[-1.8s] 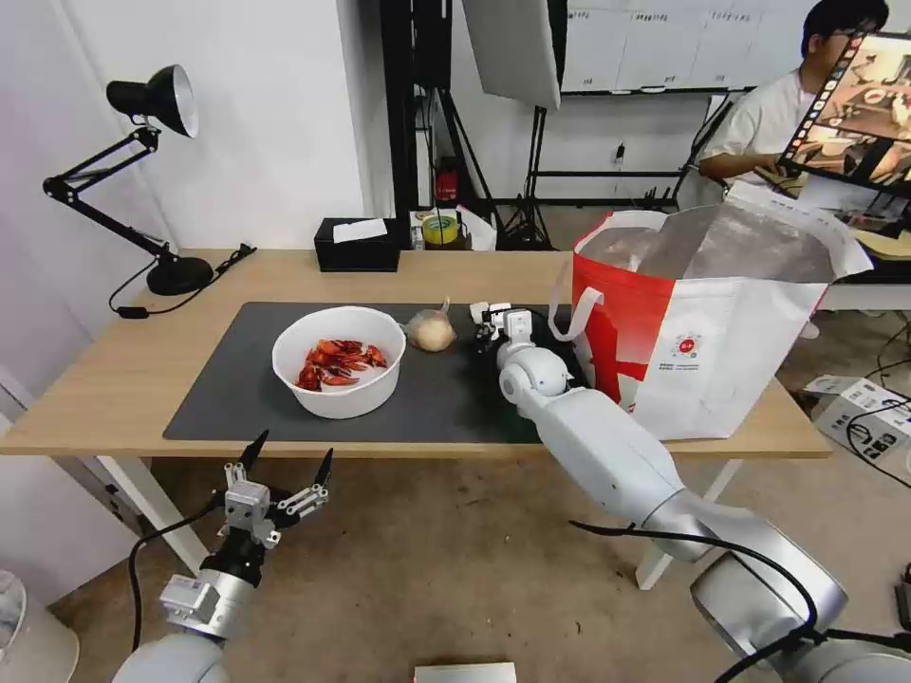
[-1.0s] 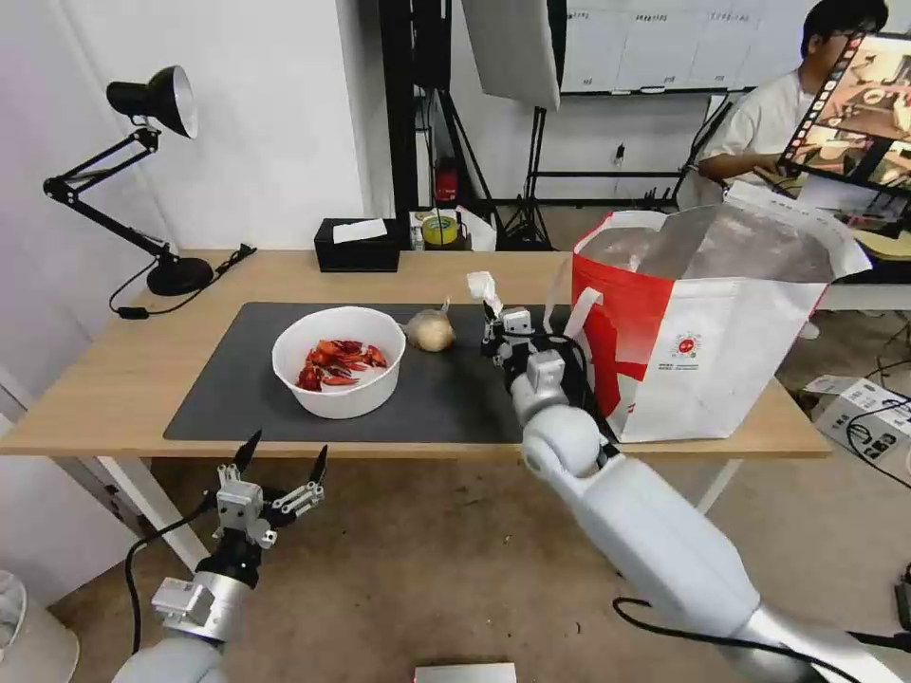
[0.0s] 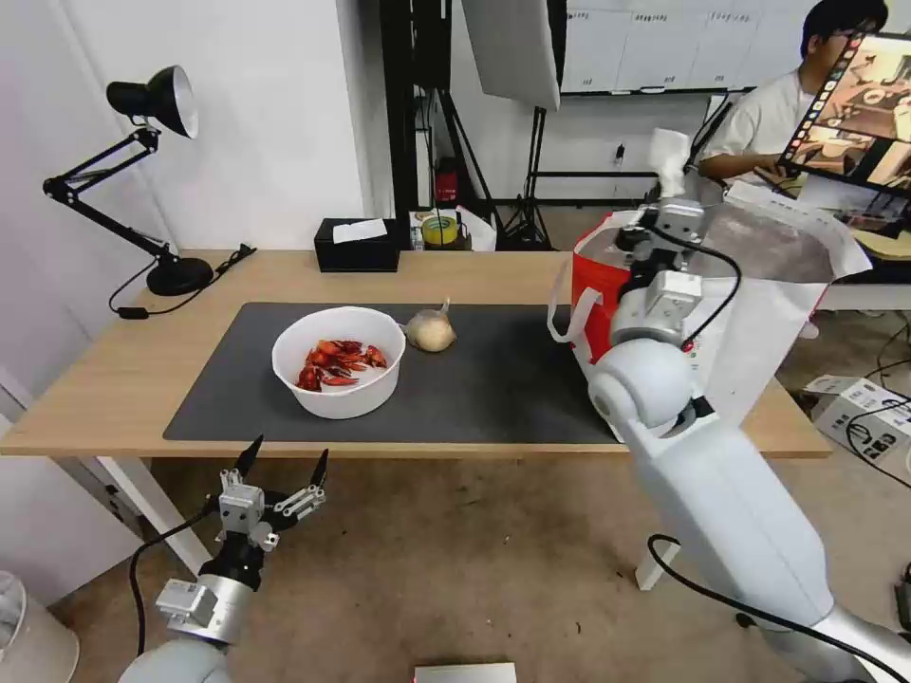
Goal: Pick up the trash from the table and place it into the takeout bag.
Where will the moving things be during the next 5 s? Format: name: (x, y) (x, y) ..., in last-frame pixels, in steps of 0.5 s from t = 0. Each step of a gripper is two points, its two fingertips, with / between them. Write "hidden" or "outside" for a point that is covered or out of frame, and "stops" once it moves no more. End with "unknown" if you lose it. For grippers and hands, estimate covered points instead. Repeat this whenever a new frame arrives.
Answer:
crumpled white tissue: (669, 158) (686, 179) hidden hidden hidden hidden hidden hidden hidden hidden hidden
robot's left gripper: (261, 440)/(327, 453) (263, 437)/(330, 450) (265, 439)/(331, 452) (263, 438)/(330, 451) (260, 436)/(327, 449) (259, 435)/(327, 448) (256, 447)/(324, 459) (259, 456)/(327, 470) stops
robot's right gripper: (665, 182)/(665, 182) (679, 204)/(665, 200) (699, 211)/(642, 197) (692, 225)/(623, 204) (674, 203)/(604, 188) (592, 259)/(529, 285) (595, 349)/(535, 377) (611, 441)/(552, 461) (606, 460)/(548, 480) (604, 454)/(546, 475) (574, 363)/(515, 393)

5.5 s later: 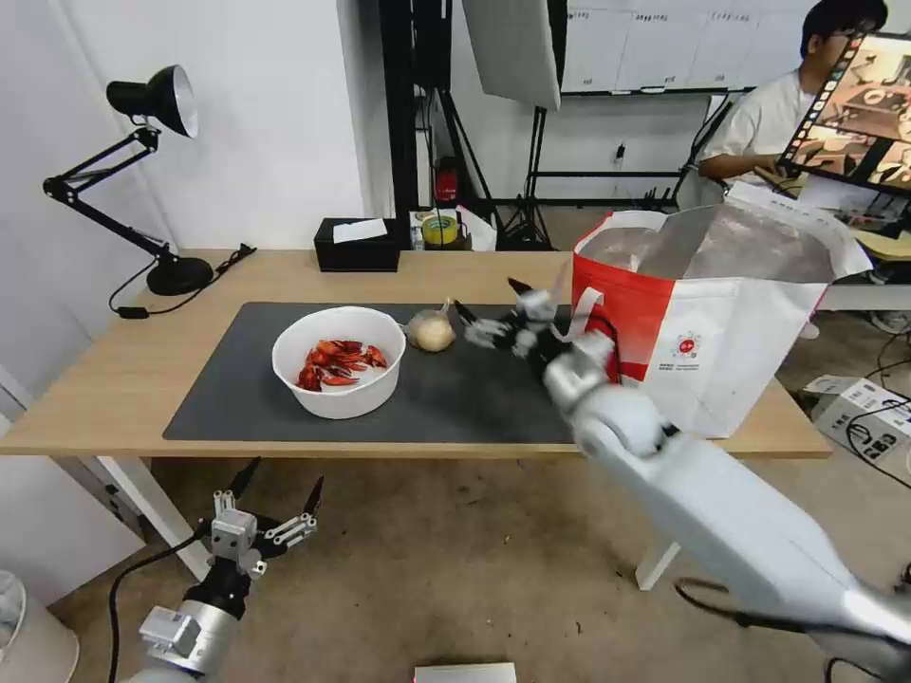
small beige plastic-wrapped bundle: (431, 330) (431, 330) (431, 330) (429, 328) (430, 327) (431, 320) (450, 290) (527, 216) (660, 170) (688, 175) (682, 186)
robot's right gripper: (511, 284)/(458, 306) (471, 291)/(425, 308) (455, 306)/(413, 323) (454, 325)/(414, 345) (451, 324)/(414, 342) (443, 322)/(427, 329) (454, 288)/(449, 290) (519, 220)/(513, 222) (674, 171)/(667, 171) (691, 190)/(677, 189) (713, 199)/(656, 199)

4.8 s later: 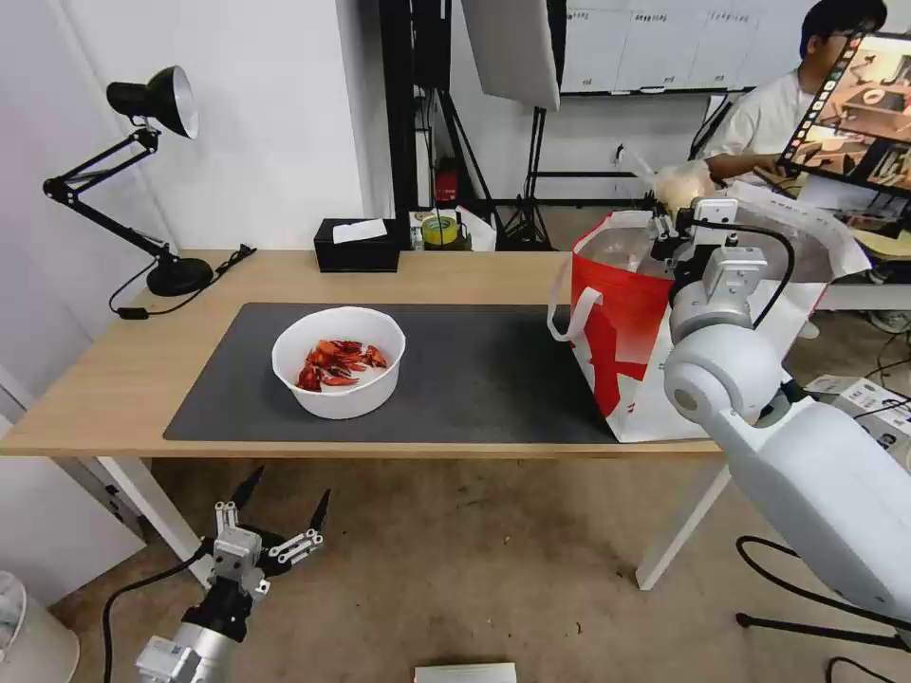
robot's left gripper: (261, 470)/(330, 493) (262, 469)/(331, 492) (258, 465)/(327, 487) (253, 461)/(324, 483) (259, 461)/(328, 483) (261, 462)/(328, 483) (259, 457)/(327, 477) (240, 380)/(309, 397) (224, 314)/(288, 329) (233, 324)/(287, 334) (250, 348)/(300, 350)
robot's right gripper: (701, 200)/(662, 200) (723, 203)/(644, 204) (685, 198)/(607, 206) (585, 299)/(522, 327) (620, 393)/(560, 416) (633, 448)/(574, 460) stops

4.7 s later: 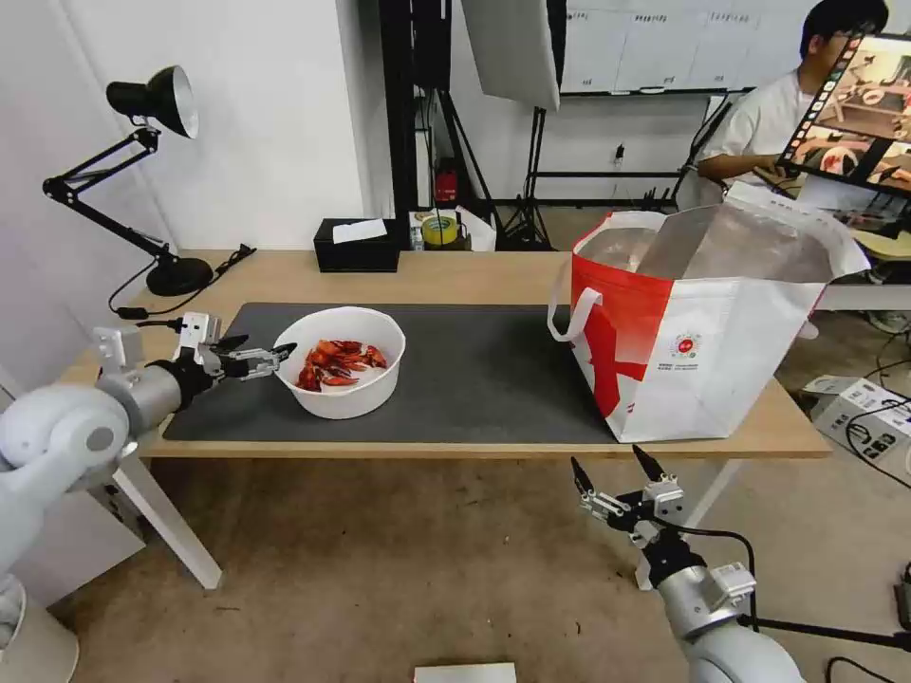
white bowl with crayfish shells: (339, 361) (339, 361) (339, 361) (339, 361) (338, 364) (339, 369) (354, 359) (390, 317) (442, 265) (494, 213) (567, 189)
robot's left gripper: (246, 339)/(296, 345) (243, 353)/(294, 351) (259, 355)/(309, 348) (264, 360)/(312, 355) (280, 364)/(301, 361) (293, 360)/(293, 360) (298, 347)/(299, 347) (347, 290)/(347, 290) (386, 216)/(386, 216) (431, 194)/(431, 194) (502, 164)/(502, 164)

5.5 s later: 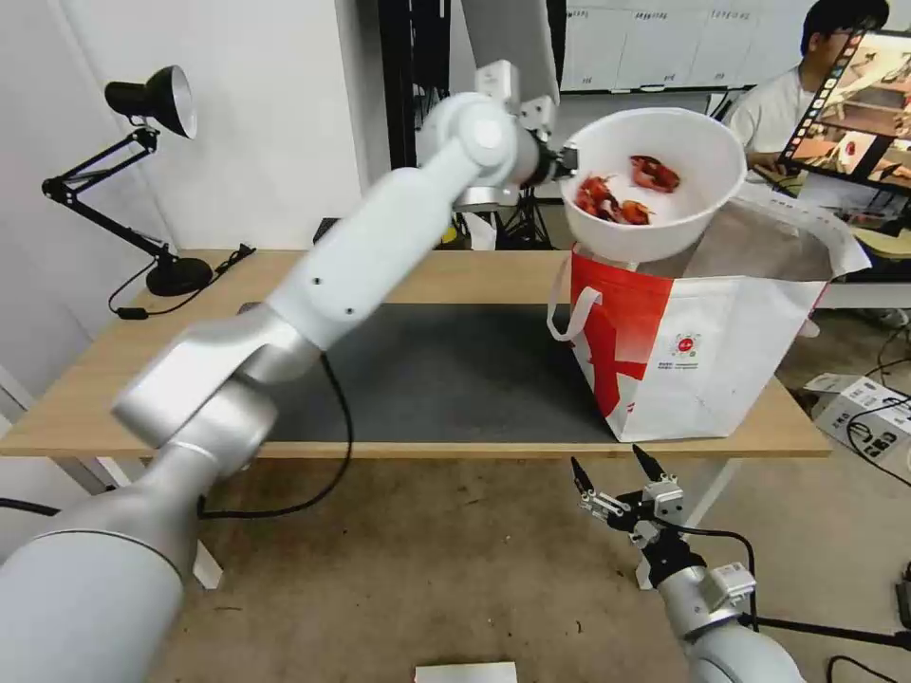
white bowl with crayfish shells: (652, 185) (689, 185) (676, 209) (678, 226) hidden hidden hidden hidden hidden hidden hidden
robot's left gripper: (576, 172)/(576, 172) (608, 170)/(608, 170) (607, 186)/(608, 186) (612, 196)/(613, 196) (617, 209)/(648, 216) (579, 195)/(639, 212) (479, 210)/(532, 238) (391, 271)/(436, 302) (306, 332)/(352, 362) (194, 412)/(254, 421) (182, 465)/(245, 470)

